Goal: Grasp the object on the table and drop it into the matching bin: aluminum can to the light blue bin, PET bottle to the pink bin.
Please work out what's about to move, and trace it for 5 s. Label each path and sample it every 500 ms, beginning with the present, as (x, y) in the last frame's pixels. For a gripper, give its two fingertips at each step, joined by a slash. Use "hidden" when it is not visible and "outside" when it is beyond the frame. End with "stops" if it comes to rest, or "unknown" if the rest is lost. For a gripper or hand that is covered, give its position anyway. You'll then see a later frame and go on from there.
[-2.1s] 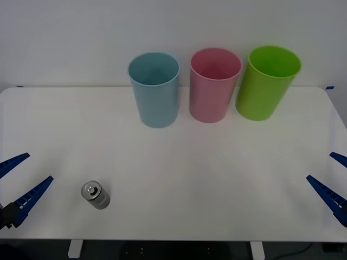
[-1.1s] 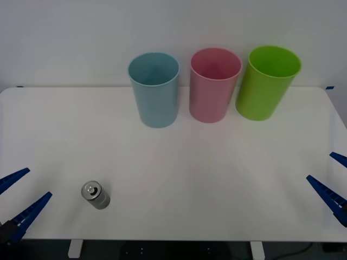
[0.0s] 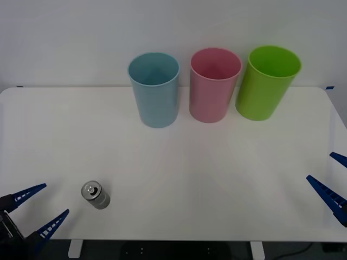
aluminum can: (95, 195) (95, 195) (95, 195) (95, 195) (96, 195) (96, 195) (94, 193) (92, 189) (87, 174) (84, 150) (78, 121)
robot's left gripper: (65, 209)/(43, 186) (77, 208)/(57, 183) (88, 208)/(71, 181) (101, 205)/(84, 178) (110, 202)/(94, 176) (113, 202)/(97, 175) (108, 193)/(102, 183) (102, 186)/(101, 184) (98, 169)/(97, 168) (94, 143)/(93, 141) (87, 114)/(85, 113)

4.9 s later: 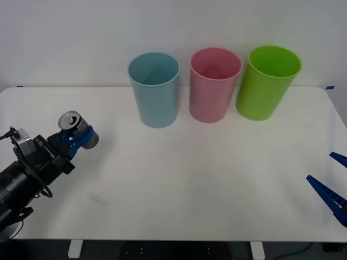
aluminum can: (79, 130) (78, 98) (88, 68) (104, 45) (125, 38) (138, 35) (143, 34) (154, 71) hidden hidden hidden
robot's left gripper: (88, 122)/(86, 121) (87, 89)/(85, 89) (94, 55)/(92, 54) (111, 38)/(110, 37) (133, 31)/(131, 31) (149, 28)/(147, 28) (152, 29)/(146, 27) (162, 33)/(137, 22) (150, 38)/(126, 28) (118, 56)/(94, 45) (80, 83)/(57, 68)

